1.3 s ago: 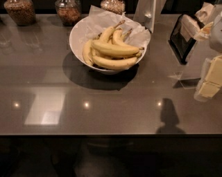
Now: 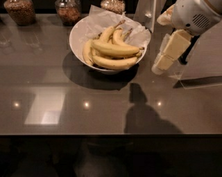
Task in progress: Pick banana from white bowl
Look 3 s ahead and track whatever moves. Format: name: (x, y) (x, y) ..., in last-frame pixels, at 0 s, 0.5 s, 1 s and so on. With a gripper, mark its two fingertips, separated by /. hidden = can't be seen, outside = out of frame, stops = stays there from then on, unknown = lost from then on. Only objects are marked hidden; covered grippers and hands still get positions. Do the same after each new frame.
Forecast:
robot gripper: (156, 72)/(159, 21) (139, 69)/(142, 24) (126, 65)/(128, 27) (117, 64)/(120, 30) (113, 64)/(116, 32) (112, 61)/(115, 38) (111, 58)/(114, 43)

